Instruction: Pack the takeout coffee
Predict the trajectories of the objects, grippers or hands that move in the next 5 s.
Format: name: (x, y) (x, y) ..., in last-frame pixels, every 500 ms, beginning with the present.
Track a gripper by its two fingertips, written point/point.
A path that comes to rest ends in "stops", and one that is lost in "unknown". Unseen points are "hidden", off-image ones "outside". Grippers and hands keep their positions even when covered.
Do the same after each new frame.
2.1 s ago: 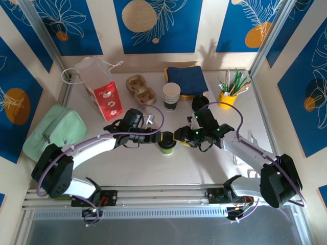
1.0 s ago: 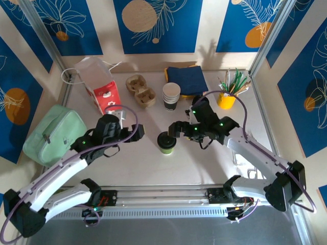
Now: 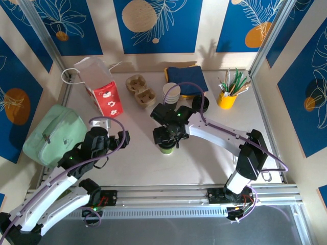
green coffee cup with black lid: (167, 143) (167, 143) (167, 143) (167, 143) (184, 136) (201, 129) (218, 122) (222, 120) stops
robot's right gripper: (161, 139)/(179, 135) (161, 141)/(177, 137) (160, 141)/(176, 138) (161, 141)/(175, 138) (171, 136)/(185, 134) (196, 125)/(210, 126) (214, 118)/(228, 121) (220, 114)/(233, 118) (220, 112)/(234, 117) (221, 108)/(236, 113) (199, 108)/(214, 112)

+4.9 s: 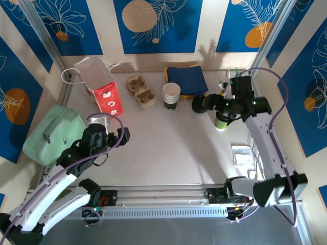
robot's left gripper: (107, 132)/(126, 129) (123, 123)/(137, 120) (134, 104)/(147, 100) (133, 101)/(143, 98) (134, 99)/(141, 97) (135, 100)/(141, 99) (136, 100)/(140, 99) (136, 100)/(140, 99) (136, 100)/(139, 99) (135, 96)/(138, 95) (134, 91)/(135, 90)
robot's right gripper: (207, 104)/(222, 109) (177, 126)/(190, 125) (170, 128)/(182, 125) stops

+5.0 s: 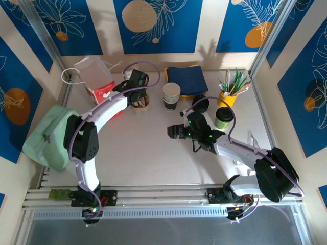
brown pulp cup carrier: (139, 93) (138, 93) (141, 95) (153, 119) (157, 126) (159, 127) (160, 127) (160, 127) (161, 127) (162, 128) (164, 129)
robot's left gripper: (134, 91)/(135, 91) (134, 89)/(134, 89) (133, 98)/(133, 98) (139, 122)/(139, 122) (144, 126)/(145, 126) (146, 126)/(146, 126) (146, 126)/(146, 126) (146, 126)/(147, 126) (146, 126)/(147, 126) (146, 126)/(147, 126) (138, 124)/(144, 122)
robot's right gripper: (170, 129)/(183, 126) (172, 127)/(184, 124) (173, 122)/(185, 116) (160, 127)/(171, 117) (158, 133)/(170, 122) (158, 132)/(169, 123) (158, 131)/(168, 123) (158, 130)/(166, 122) (158, 130)/(166, 122) (159, 129)/(166, 123) (162, 130)/(167, 125)

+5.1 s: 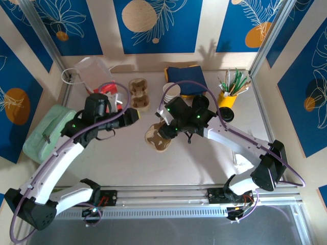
brown pulp cup carrier: (164, 130) (168, 134) (169, 135) (170, 136) (171, 137) (173, 139) (178, 139) (185, 137) (190, 133) (193, 126) (186, 118)
red and white paper bag: (100, 90) (100, 90) (100, 90) (100, 90) (100, 90) (103, 99) (111, 118) (127, 127) (146, 129) (164, 129) (172, 129)
robot's left gripper: (132, 117)/(139, 115) (89, 95)/(102, 89) (80, 93)/(91, 88) (80, 87)/(87, 83) (84, 84)/(84, 84) (88, 91)/(88, 91) (93, 111)/(93, 111) (107, 122)/(107, 121) (133, 121)/(133, 121) (154, 120)/(154, 120) (154, 121)/(159, 119)
robot's right gripper: (163, 132)/(168, 127) (167, 136)/(172, 131) (168, 138)/(173, 133) (168, 139)/(173, 135) (169, 140)/(174, 136) (171, 142)/(176, 137) (175, 142)/(180, 137) (181, 139)/(187, 134) (192, 137)/(198, 132) (197, 130)/(204, 125) (183, 119)/(189, 113)

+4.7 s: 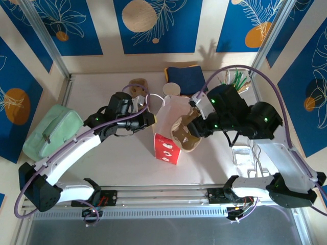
brown pulp cup carrier: (194, 124) (180, 113) (177, 117) (177, 118) (176, 120) (174, 123) (173, 127) (172, 130) stops
robot's left gripper: (156, 121)/(157, 121) (151, 119)/(157, 117) (143, 119)/(150, 117) (145, 122)/(151, 119) (145, 122)/(151, 119) (143, 122)/(148, 120) (140, 122)/(146, 120) (140, 122)/(146, 120) (141, 123)/(146, 120) (148, 123)/(154, 122) (154, 123)/(156, 123)
robot's right gripper: (190, 126)/(196, 121) (179, 116)/(185, 111) (175, 118)/(180, 112) (177, 118)/(182, 110) (178, 115)/(183, 107) (174, 122)/(178, 115) (174, 126)/(178, 119) (174, 131)/(178, 124) stops

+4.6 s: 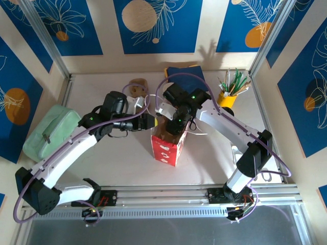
brown pulp cup carrier: (172, 128) (171, 130) (171, 131) (171, 133) (170, 135) (170, 137) stops
robot's left gripper: (151, 124)/(157, 123) (154, 123)/(156, 123) (153, 122)/(153, 122) stops
robot's right gripper: (172, 130)/(175, 124) (174, 130)/(177, 124) (174, 132)/(177, 126) (174, 133)/(177, 126) (173, 135)/(177, 128) (173, 137)/(177, 130) (171, 139)/(174, 132) (170, 141)/(175, 132) (168, 141)/(174, 130) (163, 135)/(169, 124) (160, 117)/(173, 109)

